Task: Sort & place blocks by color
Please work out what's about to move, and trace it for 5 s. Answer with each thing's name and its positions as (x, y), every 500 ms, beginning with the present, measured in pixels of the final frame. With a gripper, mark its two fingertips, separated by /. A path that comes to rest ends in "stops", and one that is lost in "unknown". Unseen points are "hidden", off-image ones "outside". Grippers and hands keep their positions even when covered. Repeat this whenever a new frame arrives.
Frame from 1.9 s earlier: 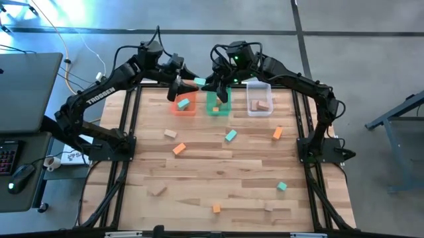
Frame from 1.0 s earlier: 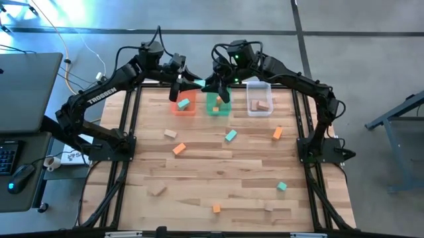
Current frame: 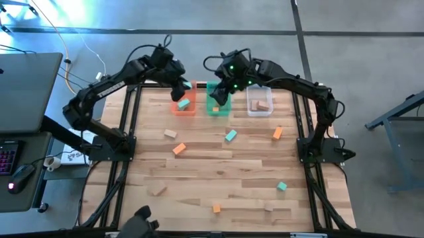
orange rectangular block: (278, 133) (278, 133) (278, 133) (278, 133) (278, 133) (277, 133) (277, 134) hidden hidden hidden (237, 97)
robot's left gripper: (188, 83)/(189, 87) (186, 88)/(188, 91) (186, 89)/(189, 92) (184, 85)/(187, 89) (183, 84)/(188, 91) (183, 79)/(188, 86) (187, 64)/(192, 72) (188, 61)/(193, 69) (188, 61)/(193, 69) (196, 68)/(201, 76) (212, 82)/(213, 89)
robot's right gripper: (211, 96)/(216, 89) (223, 104)/(231, 98) (241, 108)/(252, 103) (245, 116)/(256, 111) (258, 126)/(268, 121) (270, 128)/(281, 128) (273, 133)/(283, 136) (273, 135)/(281, 139) (271, 137)/(275, 138) (251, 126)/(255, 126) (239, 106)/(242, 104)

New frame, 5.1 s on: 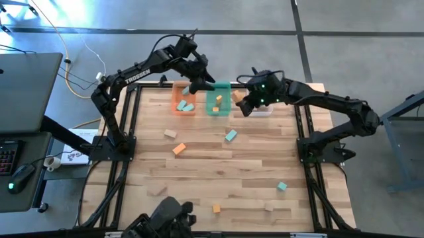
orange rectangular block: (237, 97) (230, 87) (229, 83) (229, 81) (219, 82) (219, 91) (219, 96) (219, 100) stops
robot's left gripper: (215, 83)/(215, 90) (225, 84)/(223, 92) (230, 79)/(228, 86) (230, 82)/(229, 85) (220, 82)/(221, 86) (218, 91)/(219, 94) (217, 96)/(219, 99) (216, 98)/(218, 102) (213, 94)/(217, 100) (212, 92)/(216, 98) (217, 93)/(219, 99)
robot's right gripper: (236, 104)/(239, 102) (230, 95)/(231, 92) (229, 91)/(230, 87) (228, 89)/(229, 86) (230, 93)/(234, 86) (232, 94)/(236, 87) (233, 94)/(237, 88) (234, 99)/(239, 94) (240, 129)/(246, 125) (254, 154)/(261, 148) (269, 166)/(276, 158)

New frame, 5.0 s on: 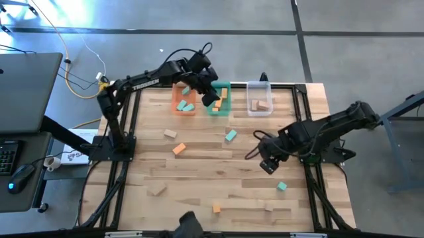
teal cube: (282, 186) (282, 186) hidden hidden hidden hidden (246, 149) (240, 132) (235, 107) (235, 92) (231, 84)
robot's left gripper: (217, 93)/(219, 99) (222, 106)/(224, 114) (225, 118)/(225, 126) (224, 118)/(226, 126) (224, 118)/(226, 126) (222, 110)/(224, 118) (217, 93)/(218, 101) (210, 82)/(211, 88) (210, 68)/(210, 75) (215, 72)/(213, 79) (224, 77)/(221, 83)
robot's right gripper: (269, 166)/(276, 158) (277, 180)/(283, 172) (279, 189)/(285, 181) (279, 191)/(285, 183) (279, 191)/(281, 188) (270, 189)/(272, 186) (252, 163)/(254, 162) (236, 133)/(237, 132) (232, 108)/(234, 107) (234, 95)/(235, 93) (231, 89)/(232, 86)

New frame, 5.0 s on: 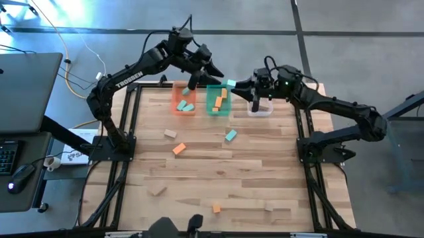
teal cube: (231, 84) (228, 83) (225, 83) (225, 81) (222, 81) hidden hidden hidden hidden hidden hidden
robot's left gripper: (224, 77)/(221, 83) (226, 81)/(223, 88) (227, 82)/(224, 90) (226, 82)/(225, 86) (223, 80)/(223, 84) (202, 82)/(203, 85) (192, 89)/(194, 92) (187, 93)/(189, 96) (186, 92)/(188, 95) (188, 89)/(190, 92) (187, 88)/(191, 93)
robot's right gripper: (231, 89)/(232, 86) (230, 88)/(230, 84) (225, 89)/(225, 86) (224, 88)/(225, 85) (224, 86)/(227, 79) (225, 87)/(229, 79) stops

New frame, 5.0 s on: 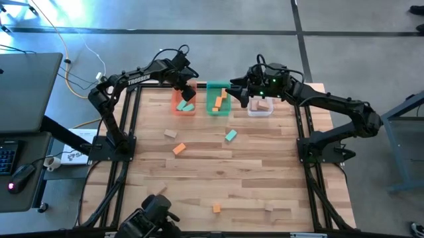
robot's left gripper: (187, 88)/(191, 93) (186, 84)/(190, 90) (182, 81)/(187, 89) (173, 94)/(178, 101) (167, 116)/(173, 123) (165, 129)/(171, 135) (171, 129)/(170, 138) (170, 128)/(168, 137) (169, 129)/(167, 137) (170, 131)/(167, 139) (169, 136)/(168, 139)
robot's right gripper: (225, 89)/(230, 82) (226, 88)/(231, 80) (219, 89)/(224, 82) (215, 100)/(219, 92) (215, 108)/(218, 99) (219, 115)/(223, 105) (220, 120)/(223, 110) (220, 123)/(222, 113) stops

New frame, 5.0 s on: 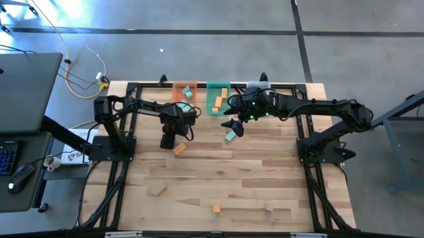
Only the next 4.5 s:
plain wooden block: hidden hidden hidden (200, 138) (209, 135) (213, 129) (215, 126) (217, 124) (224, 116) (235, 95)
robot's left gripper: (169, 136)/(168, 139) (173, 142)/(173, 145) (176, 141)/(176, 144) (196, 140)/(195, 143) (210, 136)/(210, 140) (217, 130)/(217, 134) (218, 128)/(218, 133) (218, 126)/(218, 134) (212, 119)/(214, 127) (200, 105)/(203, 112)
robot's right gripper: (221, 125)/(224, 115) (220, 129)/(222, 118) (218, 132)/(219, 121) (218, 135)/(219, 124) (214, 134)/(213, 122) (213, 134)/(213, 121) (213, 128)/(213, 123) (213, 128)/(213, 123) (221, 120)/(222, 116) (236, 90)/(239, 88)

